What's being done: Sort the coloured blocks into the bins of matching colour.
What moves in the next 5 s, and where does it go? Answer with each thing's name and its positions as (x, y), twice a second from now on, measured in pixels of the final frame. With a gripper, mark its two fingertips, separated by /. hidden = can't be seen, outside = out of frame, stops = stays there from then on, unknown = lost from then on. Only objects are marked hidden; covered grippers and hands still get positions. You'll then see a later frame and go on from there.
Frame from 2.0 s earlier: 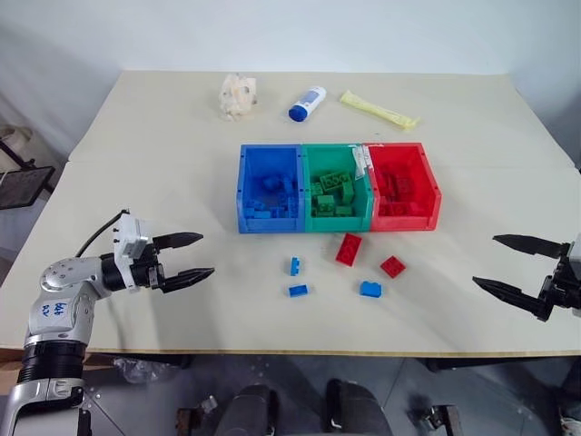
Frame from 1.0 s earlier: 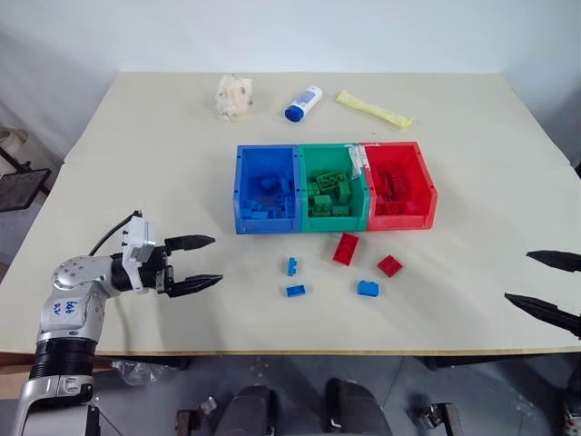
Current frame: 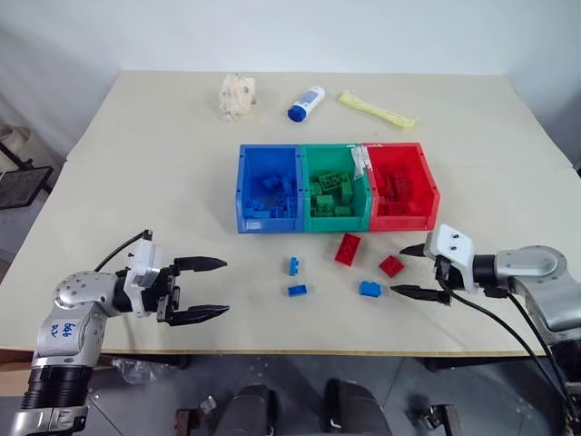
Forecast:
small square red block: (391, 266) (398, 233) (405, 200) (392, 193) (397, 193) (395, 194) (396, 195) (398, 195) (398, 195) hidden hidden
large blue block: (369, 289) (368, 288) (367, 288) (367, 288) (369, 289) (369, 288) (369, 286) (369, 284) (364, 272) (286, 173) (250, 183)
left gripper: (227, 263)/(230, 308) (230, 257)/(233, 301) (233, 251)/(236, 294) (239, 243)/(241, 286) (242, 242)/(243, 285) (238, 245)/(239, 287) (238, 249)/(239, 291) (238, 254)/(239, 299) (238, 259)/(239, 304) (242, 245)/(243, 290) (239, 241)/(241, 286)
right gripper: (399, 252)/(389, 287) (405, 222)/(395, 250) (411, 193)/(400, 213) (420, 170)/(400, 199) (436, 207)/(422, 246) (507, 253)/(497, 300) (461, 259)/(454, 295) (409, 268)/(404, 292) (362, 265)/(359, 280) (288, 166)/(281, 183) (301, 159)/(289, 200)

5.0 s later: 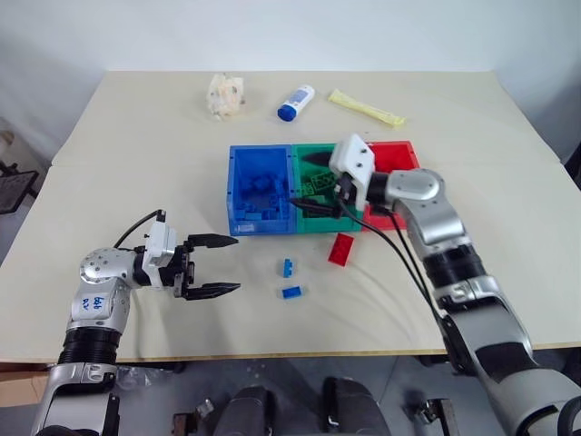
long red block: (340, 249) (345, 249) (347, 249) (349, 249) (346, 244) (322, 257) (326, 258) (329, 255) (340, 242) (363, 218) (381, 201)
right gripper: (301, 158)/(290, 201) (383, 213)/(375, 260) (458, 245)/(446, 288) (385, 235)/(368, 272) (352, 233)/(336, 265) (347, 246)/(342, 260) (350, 249)/(344, 269) (345, 239)/(335, 274) (349, 232)/(340, 258) (369, 213)/(357, 232) (396, 199)/(381, 229)

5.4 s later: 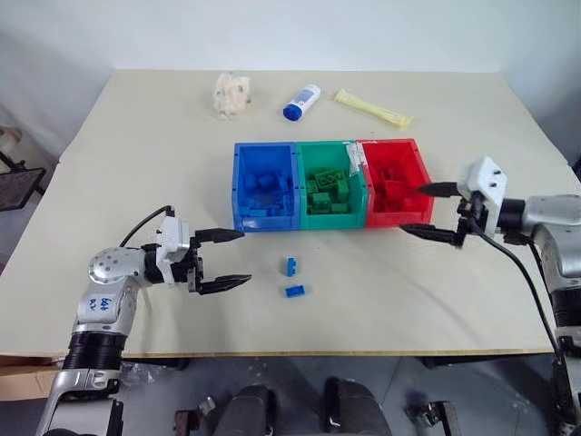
small blue rectangular block: (294, 291) (295, 291) (297, 291) (299, 291) (300, 291) (299, 289) (290, 210) (266, 194) stops
left gripper: (245, 234)/(251, 276) (259, 250)/(268, 292) (276, 265)/(286, 309) (293, 281)/(304, 325) (310, 285)/(314, 312) (310, 285)/(312, 299) (299, 203)/(303, 215) (266, 184)/(278, 213) (249, 211)/(261, 253) (243, 244)/(249, 286) (269, 251)/(275, 290)
right gripper: (416, 189)/(399, 226) (411, 203)/(403, 244) (408, 213)/(405, 256) (405, 223)/(407, 268) (408, 226)/(410, 270) (411, 226)/(413, 271) (414, 212)/(410, 256) (415, 207)/(409, 250) (422, 224)/(422, 268) (427, 229)/(428, 274) (424, 227)/(425, 276)

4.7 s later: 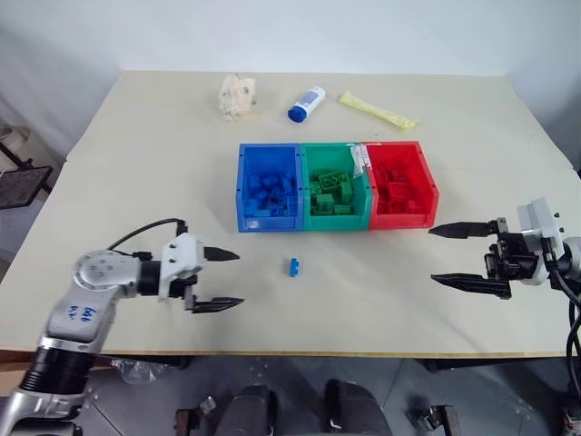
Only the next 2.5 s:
small blue studded block: (294, 267) (298, 266) (300, 268) (293, 246) (285, 219) (277, 192)
left gripper: (241, 257)/(244, 300) (289, 246)/(296, 284) (302, 260)/(306, 278) (280, 244)/(286, 268) (252, 224)/(262, 255) (223, 204)/(237, 242)
right gripper: (428, 231)/(430, 276) (420, 224)/(422, 275) (420, 226)/(422, 277) (427, 219)/(425, 268) (434, 208)/(431, 255) (442, 197)/(436, 243)

